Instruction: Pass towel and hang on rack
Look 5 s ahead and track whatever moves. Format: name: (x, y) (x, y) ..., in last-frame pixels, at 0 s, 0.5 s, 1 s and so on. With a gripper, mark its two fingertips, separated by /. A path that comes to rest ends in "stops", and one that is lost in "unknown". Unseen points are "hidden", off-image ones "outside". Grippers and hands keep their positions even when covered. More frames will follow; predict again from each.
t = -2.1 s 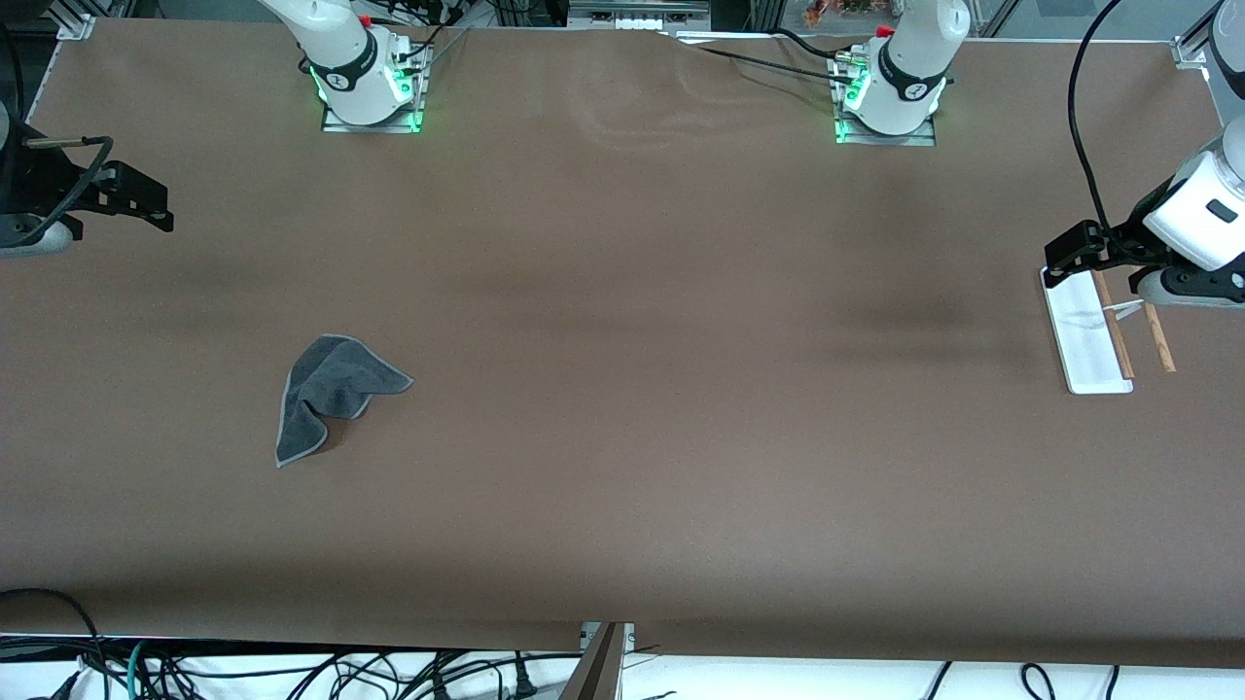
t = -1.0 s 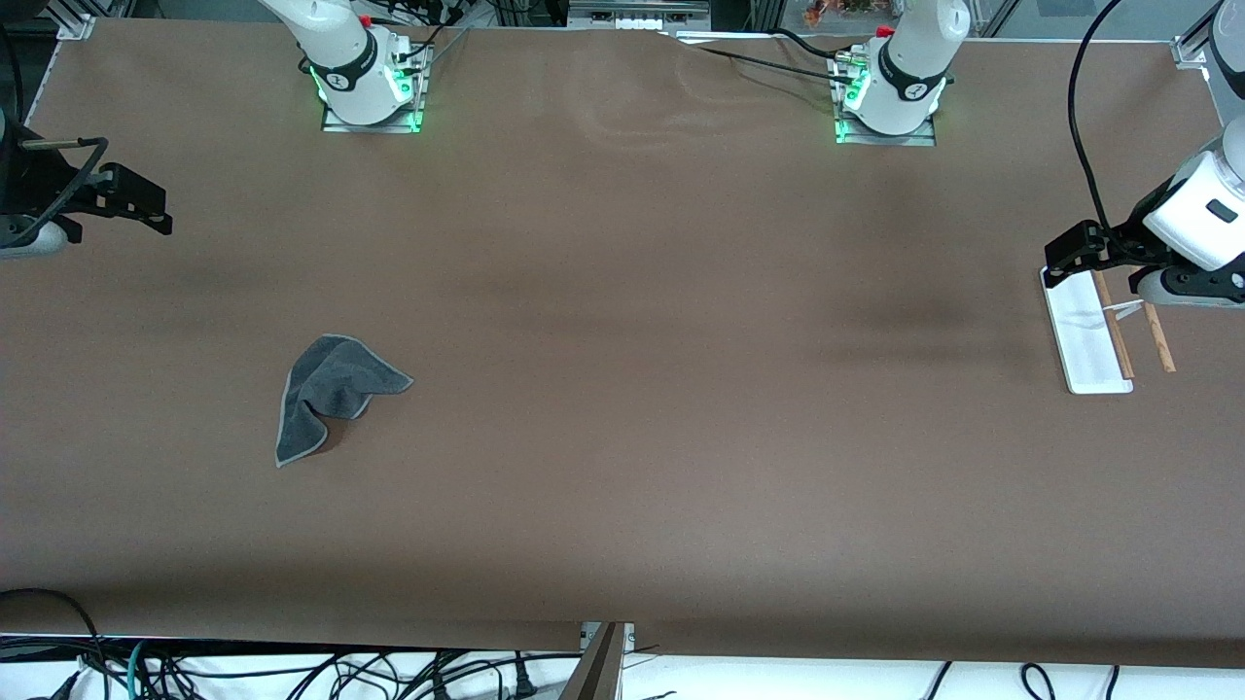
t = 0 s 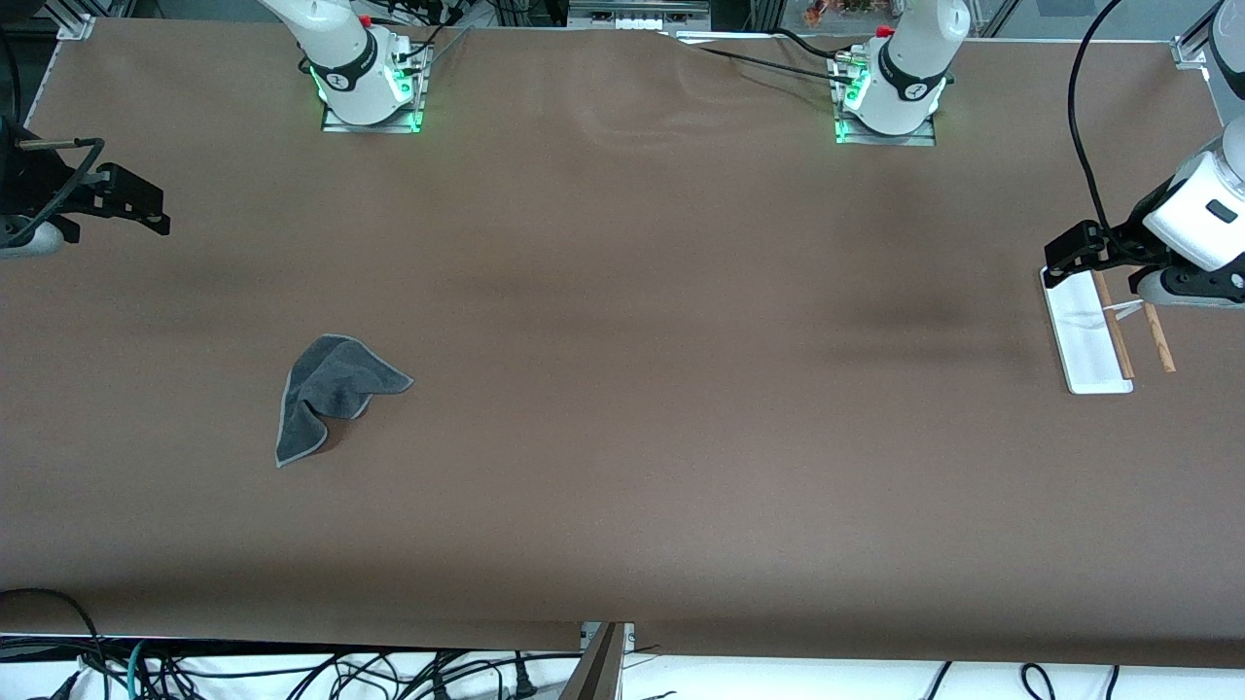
robot's right gripper: (80, 235)/(163, 228) (80, 235)/(163, 228) (80, 235)/(163, 228) (81, 235)/(164, 228) (95, 249)/(175, 242) (129, 299)/(205, 290) (198, 393)/(268, 382) (257, 461)/(319, 450) (281, 481)/(339, 470) stops

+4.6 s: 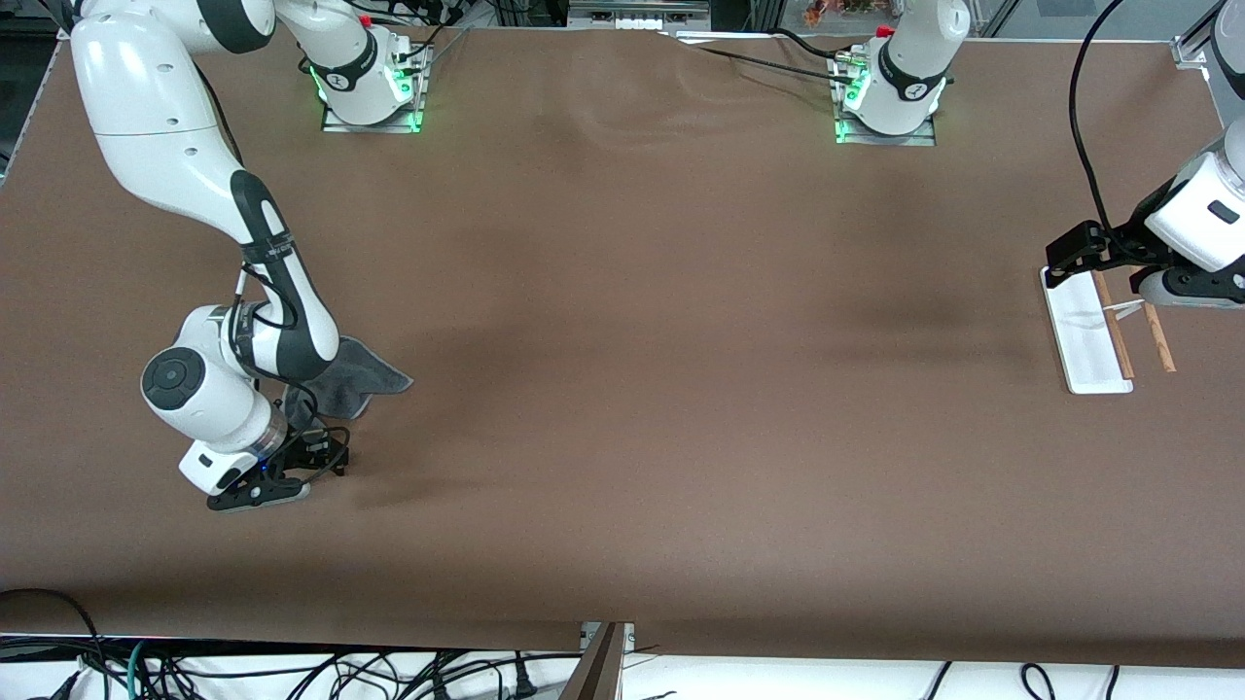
gray towel with pink underside: (333, 391) (333, 391) (333, 391) (333, 391) (333, 391) (333, 391) (305, 404) (266, 423) (334, 411) (412, 397) (515, 375)
robot's left gripper: (1050, 280)/(1128, 284) (1050, 280)/(1128, 284) (1050, 280)/(1128, 284) (1050, 280)/(1128, 284) (1050, 278)/(1127, 283) (1049, 278)/(1127, 282) (1047, 277)/(1125, 282) (1024, 273)/(1101, 280) (987, 278)/(1058, 288) (939, 284)/(993, 309) (877, 287)/(908, 327)
robot's right gripper: (282, 480)/(337, 471) (287, 471)/(340, 461) (287, 455)/(339, 446) (278, 445)/(331, 436) (280, 443)/(322, 436) (293, 440)/(313, 437) (289, 443)/(291, 443) (219, 427)/(220, 427) (220, 418)/(222, 417) (347, 401)/(349, 401) (491, 374)/(493, 373)

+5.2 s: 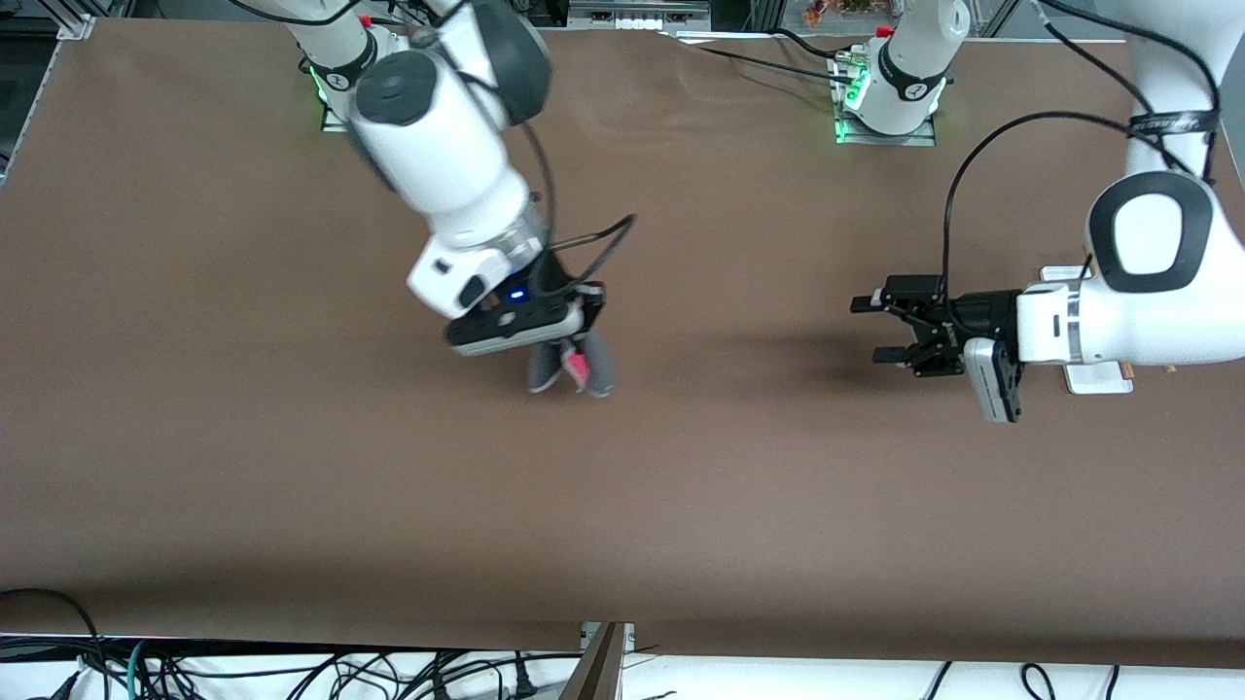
gray towel with pink underside: (572, 362) (647, 328) (687, 301) (694, 294) (694, 294) (692, 294) (691, 294) (699, 300) (714, 314) (761, 330) (821, 349)
robot's left gripper: (854, 304)/(875, 349) (813, 307)/(820, 362) (786, 317)/(791, 372) (730, 297)/(732, 354) (722, 274)/(720, 330) (717, 273)/(714, 305) (717, 284)/(717, 286) (720, 283)/(720, 284) (724, 283)/(724, 284) (762, 303)/(762, 304) (841, 326)/(841, 327)
robot's right gripper: (569, 352)/(570, 352) (658, 317)/(660, 317) (704, 289)/(706, 288) (717, 279)/(719, 279) (717, 280)/(719, 279) (717, 280)/(720, 279) (717, 280)/(719, 280) (709, 283)/(727, 278) (671, 295)/(739, 275) (590, 347)/(660, 324) (441, 410)/(511, 391)

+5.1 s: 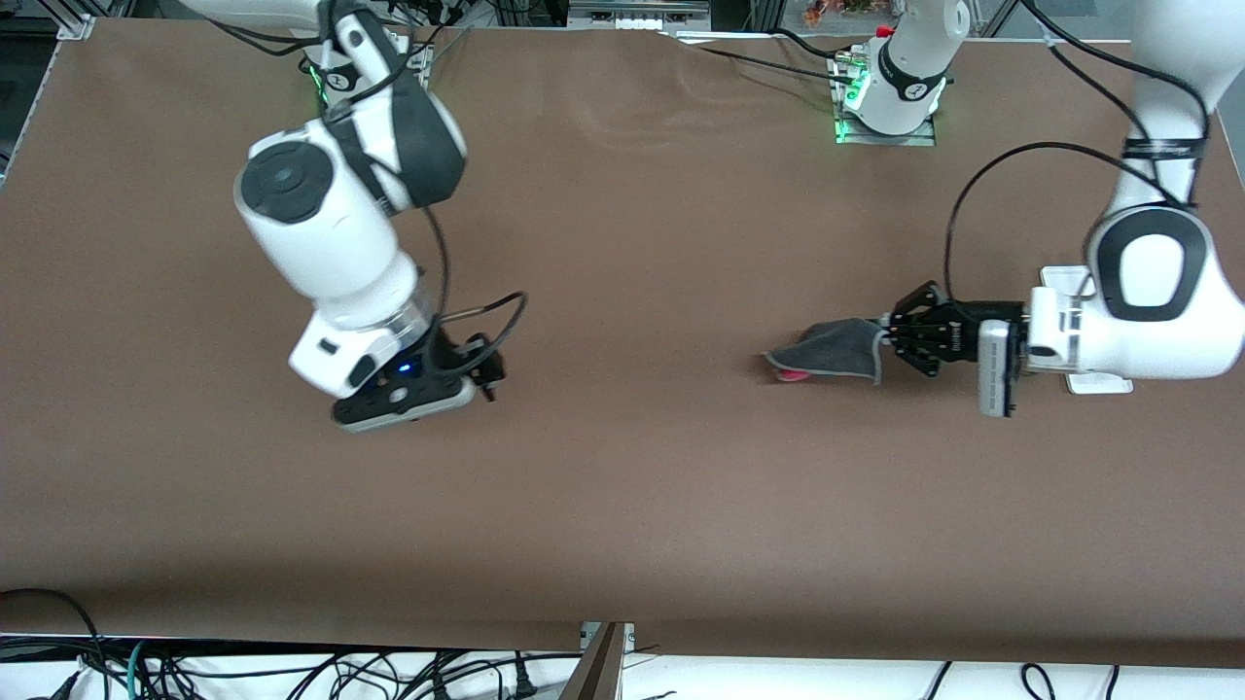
gray towel with pink underside: (831, 352) (940, 323) (1049, 295) (1134, 274) (1125, 285) (1121, 286) (1106, 288) stops
robot's left gripper: (862, 326)/(863, 327) (1010, 297)/(1010, 298) (1129, 251)/(1129, 252) (1216, 248)/(1217, 249) (1207, 278)/(1207, 279) (1192, 286)/(1193, 287) (1203, 282)/(1221, 302) (1243, 270)/outside (1122, 272)/(1187, 302) (1027, 291)/(1100, 309) (987, 281)/(1064, 291)
robot's right gripper: (414, 415)/(485, 397) (204, 422)/(282, 411) (91, 334)/(175, 325) (75, 272)/(163, 263) (63, 238)/(152, 230) (64, 239)/(151, 231) (58, 226)/(144, 220) (54, 227)/(141, 221) (78, 266)/(163, 258) (92, 273)/(174, 264) (126, 281)/(207, 268)

